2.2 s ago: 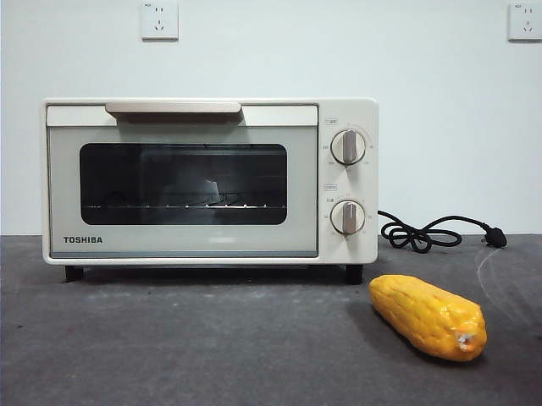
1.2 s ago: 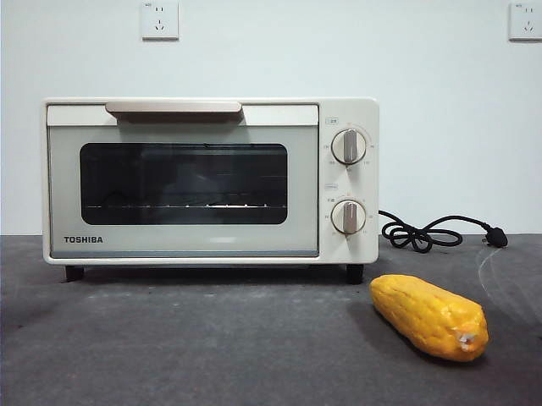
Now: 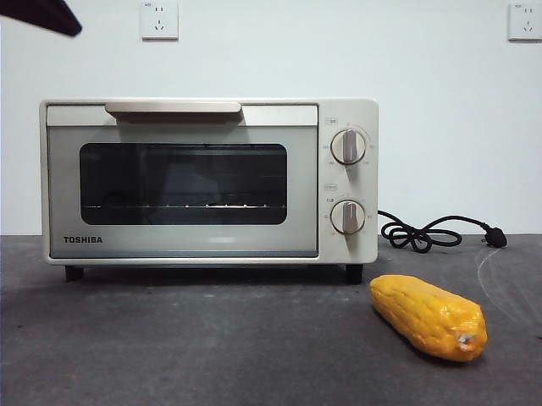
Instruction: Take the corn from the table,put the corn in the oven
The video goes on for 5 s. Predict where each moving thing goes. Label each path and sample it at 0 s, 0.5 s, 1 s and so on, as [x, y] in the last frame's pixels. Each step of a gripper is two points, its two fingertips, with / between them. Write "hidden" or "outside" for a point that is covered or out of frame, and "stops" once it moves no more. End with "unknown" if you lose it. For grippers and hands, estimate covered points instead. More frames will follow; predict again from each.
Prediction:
yellow corn cob: [428, 317] [428, 317] [427, 317] [397, 301] [307, 169] hidden hidden hidden hidden hidden [131, 71]
oven door with glass window: [183, 180] [183, 180] [183, 180] [183, 180] [183, 180] [183, 180] [181, 180] [175, 186] [164, 267] [167, 279] [167, 279]
left gripper: [74, 36]/[80, 30] [61, 86]/[71, 80] [58, 88]/[69, 81] [90, 66]/[99, 60] [144, 41]/[149, 34] [156, 77]/[162, 72] [156, 105]/[162, 101] [143, 118]/[150, 112] [66, 208]/[77, 203] outside outside
right gripper: outside [437, 158]/[512, 194] [362, 299]/[464, 304] [361, 302]/[411, 291] [269, 168]/[330, 159] outside outside outside outside outside [108, 80]/[151, 67]

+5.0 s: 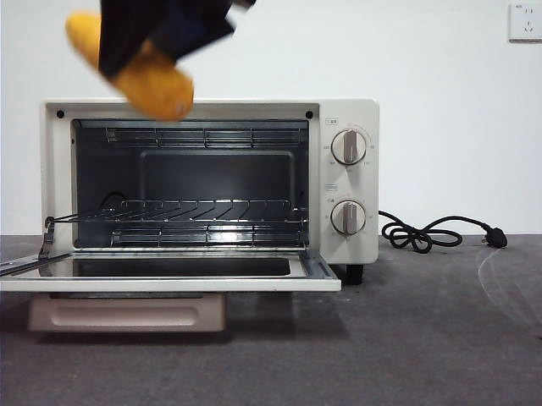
yellow corn cob: [130, 68] [149, 148] [175, 160] [205, 169] [224, 195] stops
right gripper: [107, 76]/[151, 64] [133, 160]/[160, 142] [171, 177]/[187, 154] [203, 184]/[214, 158] [194, 193]/[215, 147] [105, 162]/[141, 108] outside outside outside outside outside

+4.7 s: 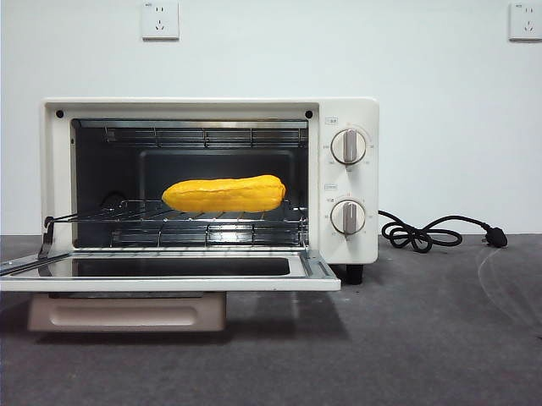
oven door with glass window: [167, 279] [167, 279] [167, 259] [177, 214] [184, 180] stops

